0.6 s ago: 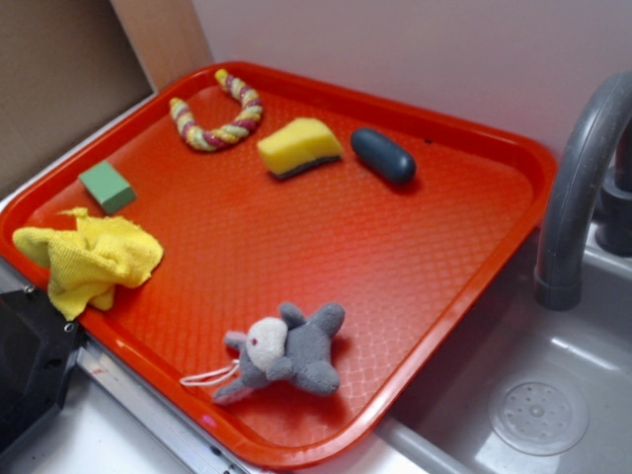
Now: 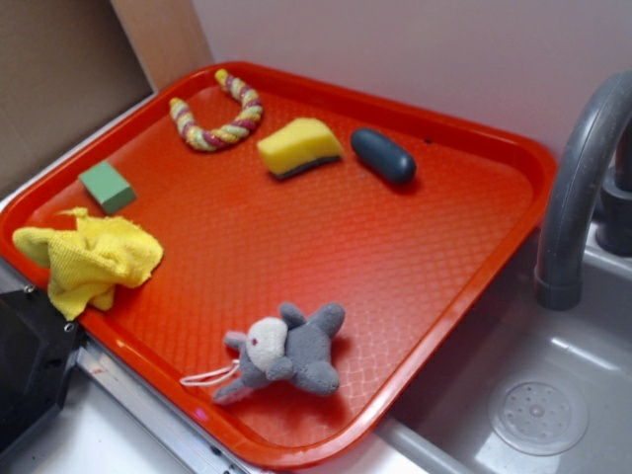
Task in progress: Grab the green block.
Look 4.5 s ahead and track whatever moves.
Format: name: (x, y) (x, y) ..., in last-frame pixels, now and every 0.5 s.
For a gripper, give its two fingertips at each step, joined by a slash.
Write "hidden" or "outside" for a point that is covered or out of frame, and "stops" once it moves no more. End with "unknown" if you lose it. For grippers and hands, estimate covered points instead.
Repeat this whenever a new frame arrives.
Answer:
green block: (108, 188) (108, 188) (108, 188) (108, 188) (108, 188) (114, 184) (125, 179) (115, 179) (87, 94) (94, 27)
yellow cloth: (92, 260) (92, 260) (92, 260) (92, 260) (92, 260) (92, 260) (92, 260) (95, 258) (111, 252) (111, 252)
robot gripper: outside outside (0, 166)/(45, 132) (48, 164)/(97, 129) (72, 172)/(121, 143) (88, 179)/(134, 156) (109, 177)/(149, 159) (98, 174)/(133, 160) (75, 87)/(93, 78) (91, 16)/(107, 8)

